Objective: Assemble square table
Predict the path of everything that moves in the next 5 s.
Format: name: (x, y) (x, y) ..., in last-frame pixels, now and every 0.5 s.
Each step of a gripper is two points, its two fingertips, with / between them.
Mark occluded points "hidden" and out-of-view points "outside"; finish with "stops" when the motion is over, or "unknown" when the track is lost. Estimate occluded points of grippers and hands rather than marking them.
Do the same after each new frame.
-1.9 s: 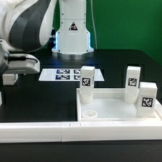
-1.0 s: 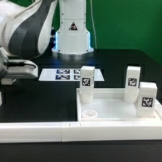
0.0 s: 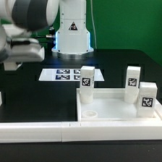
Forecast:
white table leg: (14, 62) (13, 59) (16, 56) (17, 56) (42, 56) (62, 60) (83, 75) (95, 82) (90, 87) (91, 92) (92, 98)
gripper: (7, 64)/(17, 63) (6, 60)/(16, 59) (11, 52)/(24, 52) (8, 53)/(21, 53) (47, 48)/(62, 49) (46, 48)/(61, 49) (83, 71)/(97, 72) (88, 74)/(103, 75) (83, 79)/(98, 80) (85, 84)/(100, 86) (86, 90)/(101, 91)

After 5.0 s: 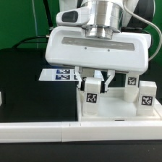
gripper: (86, 90)/(101, 91) (82, 91)/(104, 93) (77, 90)/(109, 94) (73, 86)/(107, 89) (74, 83)/(107, 86) (77, 88)/(110, 91) (86, 89)/(100, 91) (85, 88)/(92, 93) (94, 89)/(94, 94) (91, 83)/(109, 94) (81, 87)/(110, 95)

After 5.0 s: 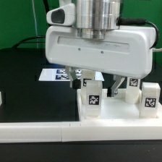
white table leg: (94, 100) (94, 100) (93, 100) (90, 100) (91, 100) (92, 100) (93, 100) (93, 100) stops
gripper: (81, 87)/(110, 95) (78, 93)/(111, 97) (88, 94)/(101, 97) (86, 94)/(93, 98) (96, 94)/(95, 98) (95, 91)/(102, 100) (87, 92)/(108, 100) (87, 94)/(110, 99) (91, 95)/(100, 98) (97, 95)/(97, 99) (96, 94)/(98, 101)

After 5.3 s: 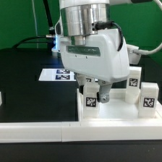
gripper: (86, 94)/(102, 101) (80, 94)/(111, 98) (84, 95)/(103, 98) (90, 94)/(97, 99) (96, 95)/(94, 100) (94, 94)/(94, 101) (84, 93)/(101, 101) (81, 97)/(111, 101) (87, 97)/(102, 100) (87, 97)/(95, 100) (94, 95)/(92, 101)

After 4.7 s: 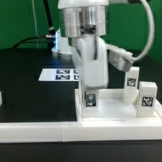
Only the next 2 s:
gripper: (88, 95)/(91, 100) (95, 96)/(91, 101) (95, 95)/(89, 101) (103, 85)/(92, 96) (113, 65)/(104, 73)

